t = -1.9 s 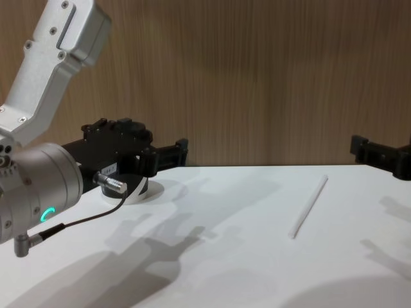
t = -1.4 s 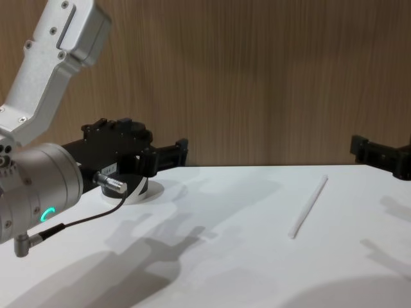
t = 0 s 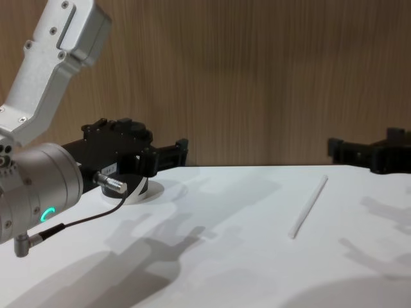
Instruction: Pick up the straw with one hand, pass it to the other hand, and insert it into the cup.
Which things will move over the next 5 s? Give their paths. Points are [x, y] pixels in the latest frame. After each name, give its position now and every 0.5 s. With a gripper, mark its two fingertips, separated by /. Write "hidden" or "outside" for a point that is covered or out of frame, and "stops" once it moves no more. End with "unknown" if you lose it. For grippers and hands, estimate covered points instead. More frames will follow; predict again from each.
white straw: [308, 207] [308, 207] [308, 207] [308, 207] [308, 207] [311, 207] [313, 207] [313, 206] [313, 204] [313, 174] [302, 111]
right gripper: [333, 150]/[392, 138] [307, 173]/[360, 160] [302, 182]/[353, 171] [297, 191]/[346, 182] [292, 201]/[340, 193] [297, 204]/[333, 197] [302, 207]/[326, 202] [308, 209]/[320, 206] [316, 208]/[322, 206] [317, 179]/[323, 177] [309, 118]/[315, 116]

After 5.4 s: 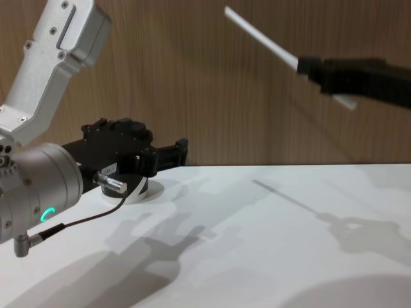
white straw: [291, 58] [303, 30] [319, 17] [334, 5] [336, 2] stops
left gripper: [183, 152]/[126, 130] [183, 150]/[126, 129] [183, 148]/[126, 128] [182, 146]/[125, 126] [189, 110]/[132, 99] [200, 44]/[144, 47] outside outside outside outside outside

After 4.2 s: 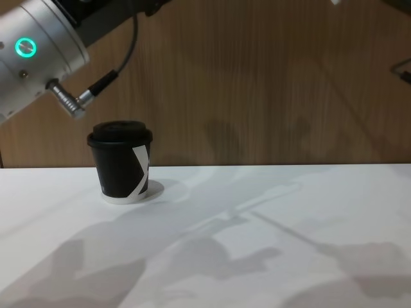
white straw: [335, 1] [335, 1] [335, 1] [335, 1] [335, 1] [335, 1] [337, 1] [325, 3] [295, 7] [261, 12] [218, 16]

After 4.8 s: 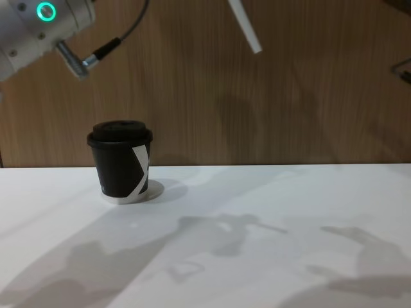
white straw: [240, 15] [186, 19] [131, 23] [83, 30] [62, 43] [62, 39] [64, 37] [73, 37] [89, 34] [98, 36] [108, 40]
left gripper: outside outside outside outside [65, 4]/[57, 4] [66, 1]/[58, 1] [68, 0]/[60, 0] [75, 0]/[67, 0] [88, 0]/[80, 0] [98, 1]/[90, 1] [109, 5]/[101, 5]

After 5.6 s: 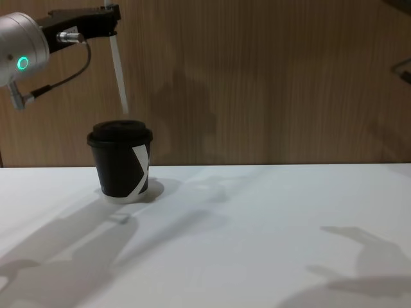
white straw: [114, 44] [115, 47] [115, 50] [116, 53] [118, 57] [119, 60] [120, 64] [120, 72] [131, 94] [136, 101] [136, 101]
left gripper: [116, 13]/[107, 13] [117, 18]/[108, 18] [118, 23]/[109, 23] [119, 28]/[110, 28] [121, 33]/[112, 33] [122, 38]/[113, 38] [123, 43]/[114, 43] [125, 53]/[116, 52] [134, 56]/[110, 55] [132, 48]/[87, 47] [130, 49]/[80, 50]

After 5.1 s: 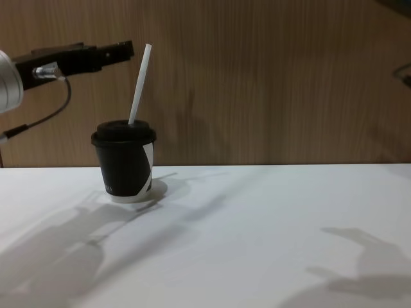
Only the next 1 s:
left gripper: [130, 50]/[80, 51] [149, 75]/[102, 75] [170, 93]/[123, 94]
right gripper: outside [311, 0]/[360, 2] [305, 6]/[354, 16]

